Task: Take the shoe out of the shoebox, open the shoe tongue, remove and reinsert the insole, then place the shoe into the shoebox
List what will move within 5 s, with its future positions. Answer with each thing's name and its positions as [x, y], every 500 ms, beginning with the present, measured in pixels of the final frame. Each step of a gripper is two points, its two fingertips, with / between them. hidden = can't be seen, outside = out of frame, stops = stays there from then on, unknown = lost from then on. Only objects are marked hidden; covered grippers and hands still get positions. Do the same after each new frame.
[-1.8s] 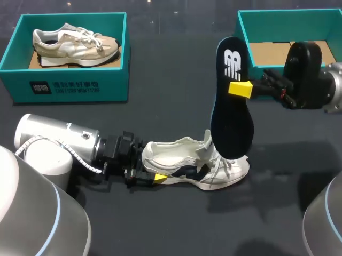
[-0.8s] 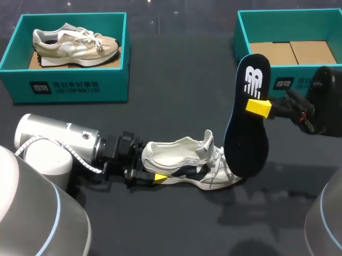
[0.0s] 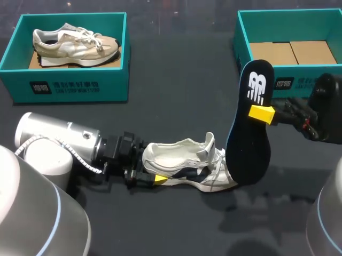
robot's left gripper: [170, 156]/[167, 179] [166, 159]/[163, 184] [150, 158]/[149, 183] [140, 156]/[137, 181] [137, 152]/[134, 177] [140, 143]/[137, 166] [151, 140]/[150, 165] [168, 125]/[167, 150] [181, 131]/[181, 156] [184, 137]/[183, 162] [183, 148]/[183, 158]

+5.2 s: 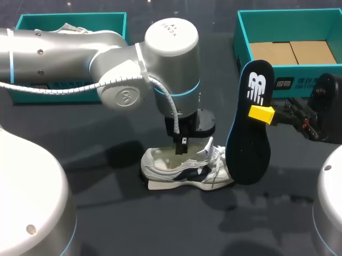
robot's left gripper: [184, 152]/[184, 154] [191, 146]/[191, 147] [190, 143]/[189, 144] [198, 141]/[197, 141] [202, 144]/[201, 144] [201, 148]/[200, 148] [202, 150]/[201, 149] [203, 151]/[202, 151] [214, 150]/[202, 150] [228, 123]/[198, 127] [221, 117]/[191, 123]

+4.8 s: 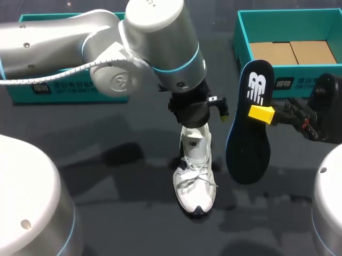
black and blue insole: [251, 123] [251, 123] [251, 123] [245, 119] [241, 116] [234, 113] [232, 111] [231, 107] [226, 102] [221, 97] [217, 96]
robot's left gripper: [221, 119]/[191, 124] [229, 101]/[200, 110] [223, 95]/[199, 108] [219, 85]/[202, 103] [207, 80]/[200, 100] [211, 79]/[209, 99] [209, 80]/[207, 100] [208, 78]/[205, 99] [211, 78]/[209, 99] [214, 80]/[213, 95] [216, 83]/[215, 92]
robot's right gripper: [249, 110]/[249, 109] [249, 110]/[249, 109] [249, 110]/[249, 109] [247, 101]/[246, 100] [238, 95]/[238, 95] [228, 87]/[228, 88] [225, 87]/[225, 88] [225, 75]/[225, 76] [224, 73]/[224, 74] [217, 71]/[217, 73] [210, 71]/[210, 73]

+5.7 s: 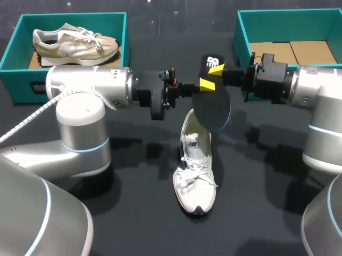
black and blue insole: [212, 93] [209, 93] [202, 95] [198, 90] [195, 84] [193, 77] [192, 66] [191, 61] [190, 70] [190, 81] [193, 86]
robot's left gripper: [214, 89]/[214, 90] [212, 89]/[212, 90] [204, 90]/[204, 92] [199, 89]/[199, 91] [198, 85]/[199, 87] [197, 79]/[198, 81] [196, 67]/[196, 68] [195, 59]/[195, 59] [192, 65]/[192, 64] [191, 75]/[191, 73] [194, 75]/[194, 73]
robot's right gripper: [209, 71]/[209, 73] [215, 65]/[214, 81] [239, 62]/[234, 89] [248, 64]/[242, 90] stops

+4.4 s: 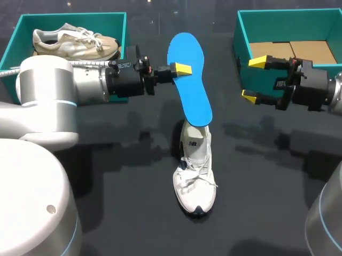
black and blue insole: [190, 79] [193, 86] [195, 84] stops
robot's left gripper: [191, 72]/[191, 71] [194, 77]/[194, 75] [196, 76]/[196, 74] stops
robot's right gripper: [248, 64]/[243, 90] [248, 64]/[243, 90] [245, 61]/[245, 84] [247, 52]/[257, 71] [235, 50]/[257, 59] [216, 56]/[247, 54] [198, 61]/[233, 55] [187, 65]/[222, 56] [190, 59]/[224, 56] [206, 54]/[238, 60] [220, 52]/[247, 67]

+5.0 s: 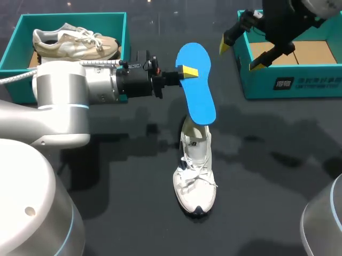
black and blue insole: [196, 83] [196, 83] [196, 83] [196, 83] [196, 79] [193, 60] [190, 51] [190, 50] [194, 47] [192, 53] [190, 57]
robot's left gripper: [198, 75]/[198, 73] [198, 75]/[198, 73] [198, 75]/[198, 73] [198, 75]/[198, 73] [198, 75]/[198, 73] [196, 55]/[196, 54] [191, 49]/[192, 49] [193, 55]/[193, 56] [196, 51]/[196, 52] [193, 56]/[193, 58] [193, 57]/[193, 59]
robot's right gripper: [220, 52]/[247, 67] [224, 55]/[241, 76] [227, 64]/[236, 88] [227, 70]/[230, 95] stops

